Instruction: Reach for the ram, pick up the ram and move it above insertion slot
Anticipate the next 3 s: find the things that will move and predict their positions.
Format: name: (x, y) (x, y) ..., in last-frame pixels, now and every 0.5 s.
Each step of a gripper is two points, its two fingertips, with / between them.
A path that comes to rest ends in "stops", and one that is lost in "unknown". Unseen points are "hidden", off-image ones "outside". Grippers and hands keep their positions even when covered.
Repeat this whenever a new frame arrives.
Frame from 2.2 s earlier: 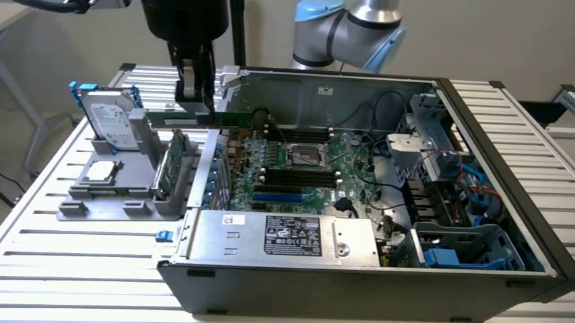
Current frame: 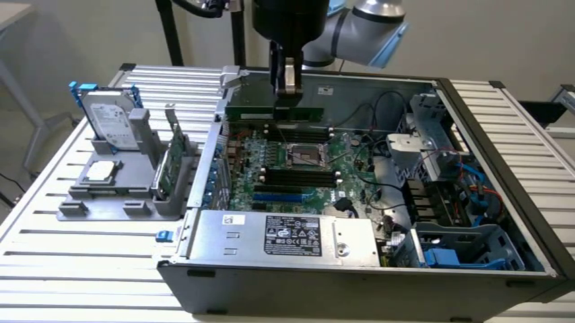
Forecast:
green RAM stick: (275, 115) (284, 109) (293, 104) (301, 100) (305, 97) stops
gripper: (282, 116)/(282, 118) (291, 111)/(291, 113) (299, 106)/(300, 108) (306, 102)/(307, 104) (310, 99)/(311, 101) stops

